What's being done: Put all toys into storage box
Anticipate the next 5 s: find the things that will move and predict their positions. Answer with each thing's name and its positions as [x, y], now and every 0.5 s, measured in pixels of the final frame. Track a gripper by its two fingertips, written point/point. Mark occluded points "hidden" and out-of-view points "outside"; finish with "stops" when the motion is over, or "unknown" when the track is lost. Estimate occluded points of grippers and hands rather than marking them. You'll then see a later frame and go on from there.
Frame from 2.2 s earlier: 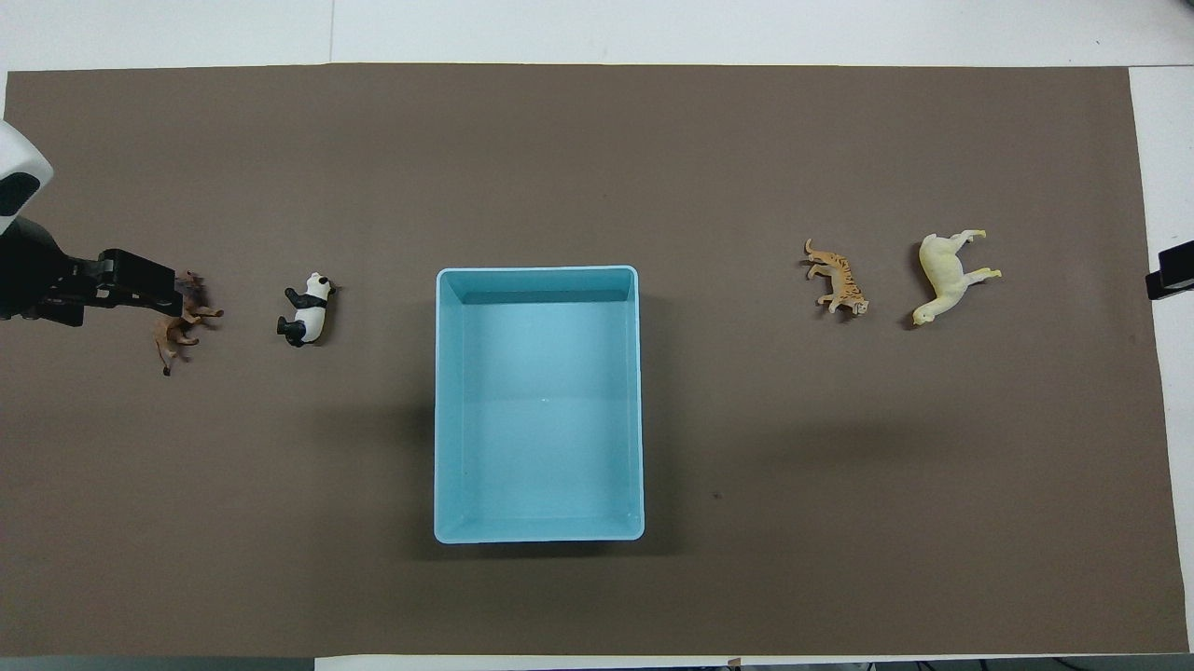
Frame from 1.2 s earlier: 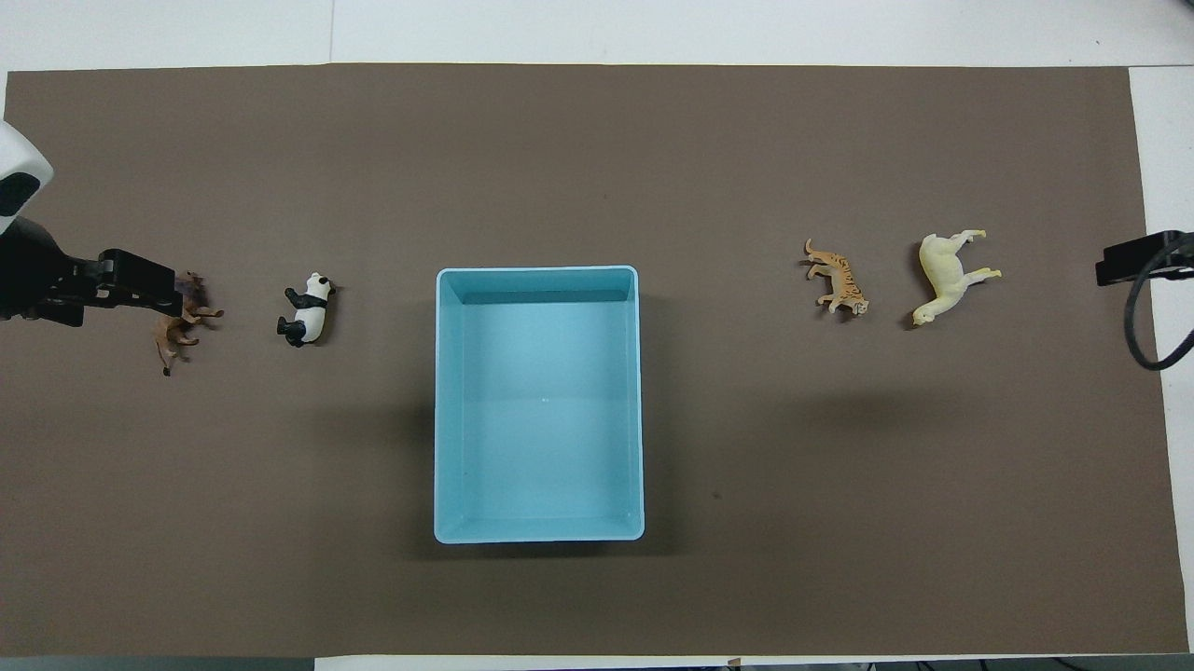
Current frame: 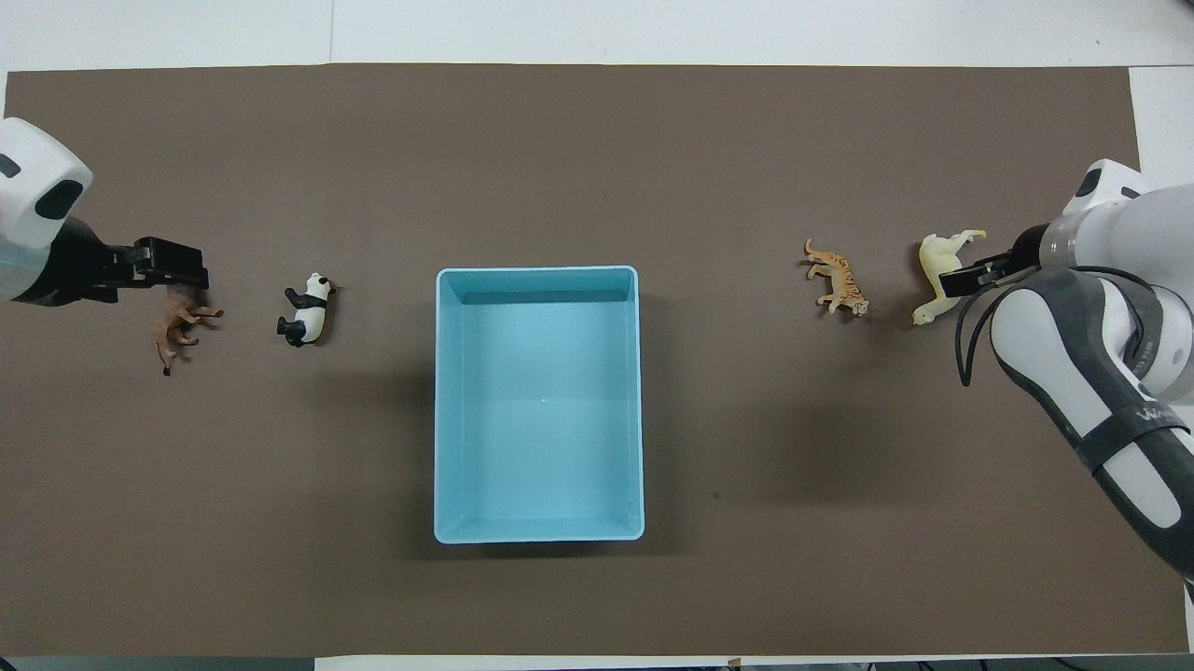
black and white toy panda: [308, 311] [308, 311] [308, 311] [308, 311] [307, 311] [299, 300] [384, 308] [531, 356] [543, 384] [543, 384] hidden
cream toy llama: [948, 274] [948, 274] [949, 273] [959, 266] [995, 245] [1057, 229] [1065, 229] [1052, 230] [937, 244] [702, 305] hidden
robot's left gripper: [207, 272]/[123, 285] [286, 321]/[217, 331] [315, 323]/[248, 330] [328, 319]/[264, 323] [321, 322]/[282, 326] [320, 318]/[284, 323] [355, 298]/[314, 309] [530, 362]/[481, 382] [451, 322]/[378, 351] [188, 280]/[112, 294] [183, 259]/[115, 272]
robot's right gripper: [1005, 254]/[942, 278] [982, 259]/[924, 283] [961, 267]/[934, 278] [963, 263]/[936, 275] [1015, 239]/[985, 252] [1071, 229]/[1036, 240] [1078, 229]/[1042, 240] [1076, 230]/[1040, 241] [957, 241]/[919, 247] [711, 312]/[673, 316] [584, 370]/[551, 376]

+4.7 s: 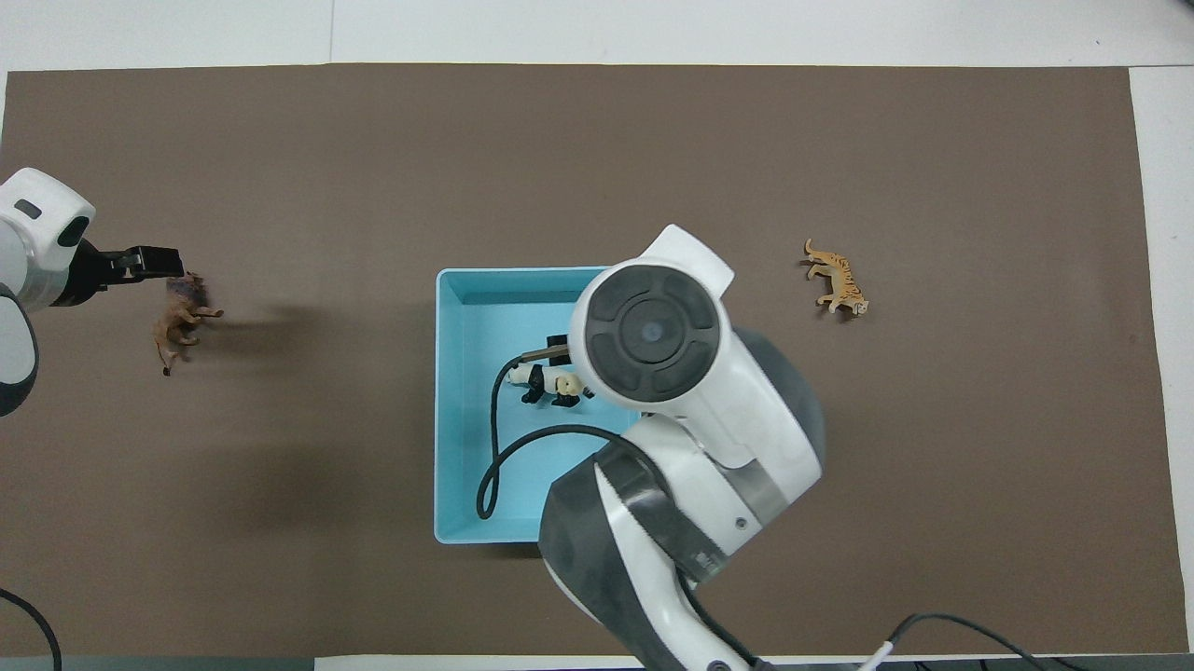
brown toy lion: [185, 321] [185, 321] [185, 321] [185, 321] [183, 319] [181, 317] [283, 313] [440, 350] [487, 374] stops
orange toy tiger: [836, 280] [836, 280] [836, 280] [836, 280] [836, 280] [836, 280] [836, 280] [836, 280] [835, 280] [767, 265] [653, 272]
cream toy llama: [608, 343] hidden [565, 390] [573, 396] [575, 397] [575, 397] [575, 397] [575, 397] [578, 401] [581, 412] [582, 419]
robot's left gripper: [168, 261]/[96, 275] [199, 265]/[132, 277] [201, 267]/[142, 279] [202, 270]/[148, 280] [202, 275]/[156, 283] [193, 274]/[166, 279] [270, 246]/[239, 259] [470, 301]/[444, 318] [473, 305]/[410, 348] [266, 297]/[176, 327] [201, 302]/[107, 313]
robot's right gripper: [627, 346]/[592, 351] [569, 387]/[538, 392] [605, 376]/[532, 382] [771, 277]/[690, 283] [894, 243]/[825, 264] [901, 266]/[841, 296] [879, 268]/[822, 298] [866, 271]/[816, 298] [854, 275]/[820, 294] [830, 251]/[792, 270] [635, 301]/[592, 317]

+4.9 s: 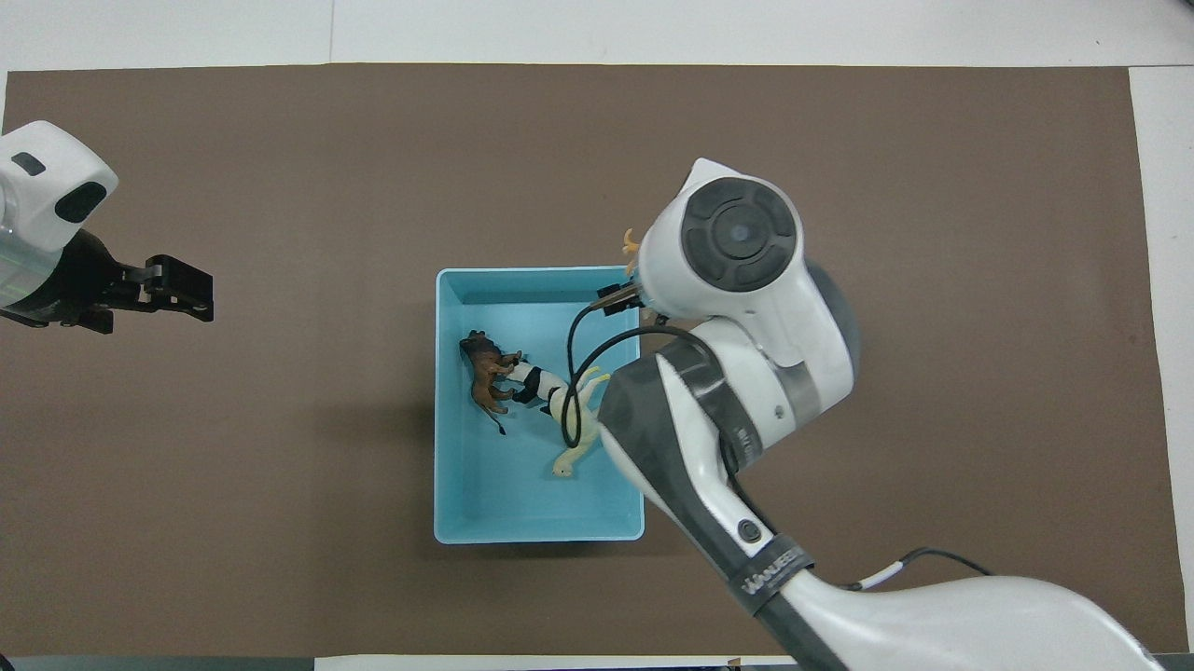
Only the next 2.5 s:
orange toy tiger: [653, 272] hidden hidden [563, 341] stops
robot's right gripper: [685, 277]/[642, 293] [582, 346]/[542, 363] [619, 324]/[547, 338] [801, 238]/[714, 236] [1096, 246]/[996, 249] outside/[1118, 302]

